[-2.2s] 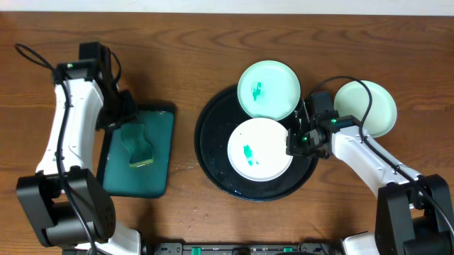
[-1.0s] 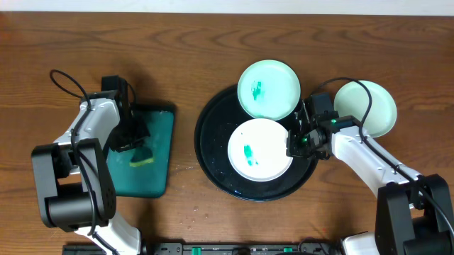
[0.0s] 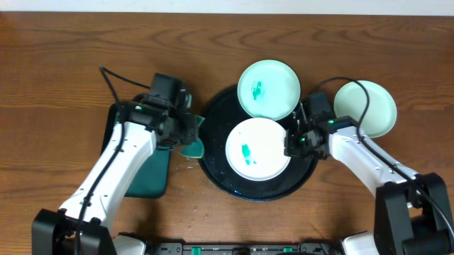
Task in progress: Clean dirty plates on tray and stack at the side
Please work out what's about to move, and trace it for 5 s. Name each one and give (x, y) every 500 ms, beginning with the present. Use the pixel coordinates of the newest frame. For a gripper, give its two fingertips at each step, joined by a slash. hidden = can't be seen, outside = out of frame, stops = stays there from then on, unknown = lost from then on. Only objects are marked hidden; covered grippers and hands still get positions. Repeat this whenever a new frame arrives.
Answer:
green and yellow sponge: (192, 137) (224, 133) (224, 146) (243, 154) (240, 147) (230, 137) (218, 145) (220, 143) (223, 141) (225, 139) (203, 140)
white plate: (258, 149) (241, 147) (240, 147) (240, 147) (239, 147) (239, 147) (238, 148) (238, 148) (238, 148) (238, 148) (235, 151)
mint green plate: (269, 90) (258, 86) (256, 86) (256, 86) (257, 87) (258, 87) (257, 87) stops
round black tray: (256, 141) (246, 137) (245, 137) (244, 137) (244, 138) (243, 138) stops
robot's left gripper: (193, 135)/(194, 134) (224, 132)/(225, 132) (220, 147)/(222, 147) (240, 154)/(242, 154) (259, 145)/(261, 144) (223, 136)/(224, 135) (213, 148)/(215, 148) (249, 154)/(251, 154) (258, 146)/(259, 146) (217, 138)/(218, 138) (199, 148)/(201, 148)
robot's right gripper: (287, 151)/(287, 151) (270, 150)/(270, 150) (269, 150)/(269, 150) (269, 151)/(269, 151) (269, 152)/(269, 152) (268, 153)/(268, 153) (268, 153)/(268, 153) (268, 154)/(268, 154) (268, 156)/(268, 156) (268, 157)/(268, 157) (263, 159)/(263, 159)

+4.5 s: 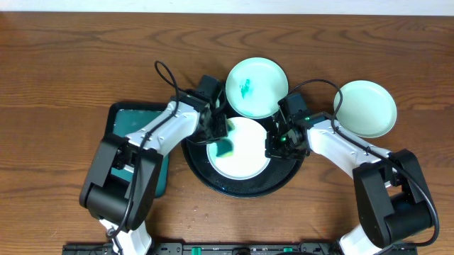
green and yellow sponge: (225, 139) (203, 140) (176, 139) (140, 135) (137, 142) stops
white plate: (238, 148) (235, 151) (232, 153) (232, 153) (232, 153) (232, 153) (232, 155) (231, 158) (230, 162) (238, 171) (246, 176)
robot's left gripper: (217, 138)/(218, 138) (199, 148)/(201, 148) (178, 133)/(180, 133) (121, 132)/(122, 131) (132, 139)/(134, 138) (124, 144)/(146, 134) (122, 122)/(151, 110) stops
robot's right gripper: (268, 157)/(268, 157) (263, 159)/(263, 159) (263, 159)/(263, 159) (263, 159)/(263, 159) (263, 159)/(263, 159) (263, 159)/(263, 159) (268, 167)/(268, 167) (286, 182)/(286, 182) (266, 178)/(266, 178) (272, 169)/(272, 169) (277, 189)/(277, 189)

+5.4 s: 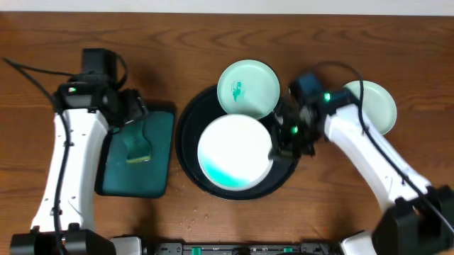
white plate: (236, 152) (216, 118) (184, 109) (161, 105) (149, 99) (137, 93) (140, 99) (144, 105) (195, 93) (278, 69) (341, 86)
robot's left gripper: (109, 124)/(137, 110) (64, 140)/(88, 116) (59, 149)/(80, 124) (61, 150)/(82, 125) (61, 150)/(82, 125) (61, 150)/(82, 125) (61, 150)/(82, 125) (61, 150)/(82, 125) (61, 151)/(82, 125) (78, 139)/(101, 117) (100, 135)/(124, 117)
robot's right gripper: (269, 155)/(269, 155) (250, 116)/(250, 116) (219, 105)/(219, 105) (176, 95)/(176, 95) (163, 95)/(163, 95) (161, 86)/(161, 86) (165, 77)/(165, 77) (158, 83)/(158, 83) (189, 86)/(189, 86) (308, 57)/(308, 57) (377, 97)/(377, 97)

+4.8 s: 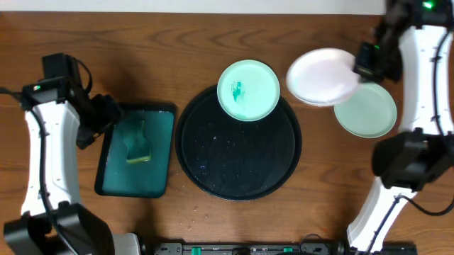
white plate: (324, 76) (365, 101) (365, 108) stops
mint green plate: (248, 90) (248, 90) (248, 90) (248, 90) (248, 90) (248, 90) (245, 91) (244, 108) (237, 132) (233, 144) (233, 143)
robot's left gripper: (95, 137)/(120, 118) (100, 135)/(124, 117) (100, 135)/(124, 117) (100, 135)/(124, 117) (100, 137)/(125, 119) (100, 137)/(125, 119) (100, 138)/(125, 120) (100, 138)/(125, 120) (107, 143)/(129, 129) (128, 145)/(142, 137) (135, 148)/(148, 142)
robot's right gripper: (360, 81)/(360, 81) (398, 115)/(398, 115) (390, 121)/(393, 124) (342, 98)/(350, 102) (273, 81)/(282, 79) (270, 80)/(281, 79) (270, 90)/(273, 90) (273, 97)/(273, 97) (263, 137)/(263, 137) (263, 144)/(263, 144) (263, 144)/(263, 144)

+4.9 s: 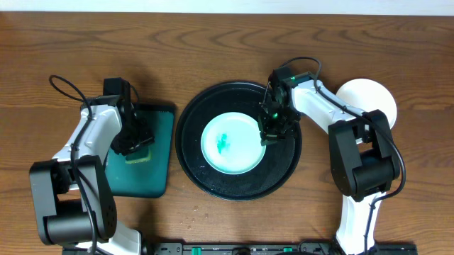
green and yellow sponge: (135, 142) (135, 142) (136, 142) (138, 142) (135, 124) (133, 106) (117, 93) (138, 144) (184, 140) (217, 139) (212, 144)
mint green plate: (233, 143) (233, 143) (234, 143) (234, 143) (234, 143) (235, 144) (235, 144) (235, 144) (231, 143) (227, 143) (222, 145)
robot's left gripper: (136, 148)/(148, 142) (135, 145)/(147, 139) (128, 138)/(143, 132) (136, 139)/(137, 138) (145, 132)/(146, 131) (133, 116)/(135, 116) (118, 108)/(119, 107) (136, 138)/(138, 137) (173, 134)/(174, 134) (216, 135)/(218, 135) (205, 141)/(206, 141)
robot's right gripper: (263, 144)/(263, 144) (263, 144)/(263, 144) (263, 144)/(263, 144) (264, 146)/(264, 146) (264, 146)/(264, 146) (264, 146)/(264, 146) (264, 146)/(264, 146) (264, 146)/(264, 146) (263, 145)/(263, 145) (252, 140)/(252, 140) (250, 142)/(250, 142)

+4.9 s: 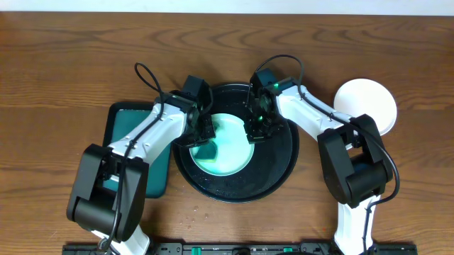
green and yellow sponge: (206, 144) (232, 145) (238, 143) (219, 142) (195, 146) (221, 155) (242, 152) (211, 153) (163, 155) (134, 149) (138, 154)
mint green plate: (222, 145) (224, 145) (222, 144) (218, 145) (214, 147) (222, 151) (224, 151) (224, 150) (224, 151) (229, 149) (235, 152)
robot's left gripper: (203, 141)/(204, 140) (233, 144)/(234, 143) (246, 140)/(247, 139) (200, 138)/(202, 137) (182, 142)/(184, 142) (226, 155)/(227, 155) (246, 147)/(247, 147) (212, 147)/(213, 147) (156, 150)/(157, 150) (130, 144)/(131, 143) (124, 153)/(148, 140)
robot's right gripper: (250, 142)/(250, 142) (251, 143)/(251, 143) (255, 142)/(255, 142) (249, 144)/(249, 144) (244, 146)/(244, 146) (251, 144)/(251, 144) (252, 145)/(252, 145) (252, 145)/(252, 145) (254, 151)/(254, 151) (261, 142)/(261, 142) (277, 158)/(277, 158)

